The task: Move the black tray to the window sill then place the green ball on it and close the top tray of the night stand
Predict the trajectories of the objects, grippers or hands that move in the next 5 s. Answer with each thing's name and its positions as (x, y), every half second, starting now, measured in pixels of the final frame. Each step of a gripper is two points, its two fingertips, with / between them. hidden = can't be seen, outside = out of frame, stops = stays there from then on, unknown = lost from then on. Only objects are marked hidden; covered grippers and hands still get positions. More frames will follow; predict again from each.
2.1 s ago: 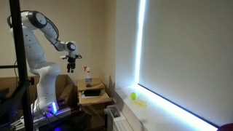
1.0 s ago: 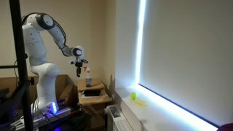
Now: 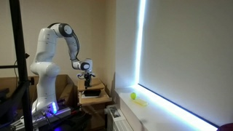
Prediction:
black plastic tray: (92, 93) (92, 93) (92, 93) (92, 93) (93, 93) (94, 92) (98, 90) (104, 85) (111, 83) (120, 83) (122, 85)
gripper: (87, 89)/(88, 86) (89, 94)/(91, 91) (89, 95)/(91, 92) (90, 98)/(92, 95) (91, 97)/(92, 96) (93, 95)/(93, 95) (96, 93)/(96, 93) (104, 88)/(104, 87) (106, 87)/(107, 87) (118, 83)/(118, 83) (120, 87)/(120, 87)

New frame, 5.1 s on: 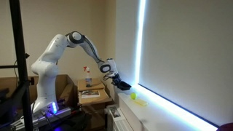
black plastic tray: (122, 86) (122, 88) (125, 91) stops
green ball: (133, 96) (133, 96) (133, 96) (133, 96) (133, 96) (133, 96) (133, 96) (133, 96) (133, 96) (133, 94) (133, 88)
gripper: (118, 88)/(118, 88) (119, 91)/(119, 91) (121, 94)/(122, 94) (120, 94)/(125, 92) (122, 84)/(129, 81) (123, 79)/(131, 77) (128, 90)/(135, 89) (131, 93)/(138, 91) (129, 95)/(137, 93) (132, 99)/(137, 98) (133, 97)/(138, 96)

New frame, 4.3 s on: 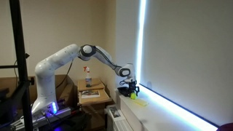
green ball: (133, 96) (133, 90) (133, 85) (131, 82) (126, 87) (122, 89) (125, 85) (125, 86) (125, 89) (126, 91) (126, 92)
gripper: (130, 97)/(137, 96) (133, 98)/(138, 97) (134, 90)/(139, 89) (128, 84)/(133, 82) (122, 89)/(126, 89) (121, 92)/(125, 91) (123, 87)/(127, 86) (124, 89)/(128, 87) (124, 92)/(128, 91) (124, 95)/(129, 94) (125, 95)/(133, 93)

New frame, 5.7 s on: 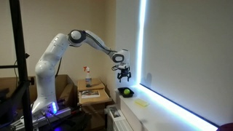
wooden nightstand drawer: (94, 97) (94, 97) (94, 97) (94, 97) (94, 97) (94, 97) (93, 93) (92, 90) (91, 90) stops
gripper: (121, 83)/(128, 81) (106, 81)/(114, 82) (103, 93)/(111, 92) (97, 101)/(105, 101) (97, 106)/(105, 105) (97, 107)/(104, 106) (93, 104)/(99, 103) (91, 99)/(96, 98) (93, 101)/(98, 99) (91, 100)/(95, 99) (90, 98)/(94, 96)

